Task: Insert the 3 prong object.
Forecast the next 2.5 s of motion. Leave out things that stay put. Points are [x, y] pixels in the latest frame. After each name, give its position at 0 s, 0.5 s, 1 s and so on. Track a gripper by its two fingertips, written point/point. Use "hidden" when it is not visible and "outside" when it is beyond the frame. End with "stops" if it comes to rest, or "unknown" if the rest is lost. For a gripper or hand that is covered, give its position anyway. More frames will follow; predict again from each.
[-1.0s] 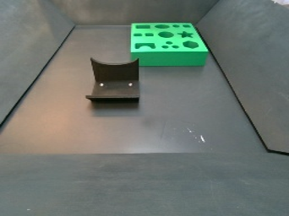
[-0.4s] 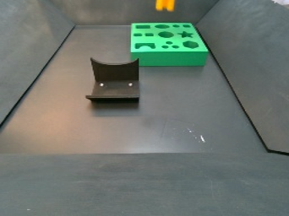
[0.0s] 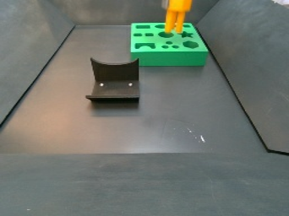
orange three-prong peg: [177, 12] [176, 25] [172, 26] [174, 27] [176, 31] [172, 36]
robot gripper: [165, 8]/[185, 4] [164, 23]/[184, 19] [159, 25]/[180, 21] [161, 26]/[181, 22] [164, 30]/[184, 26] [159, 37]/[179, 32]

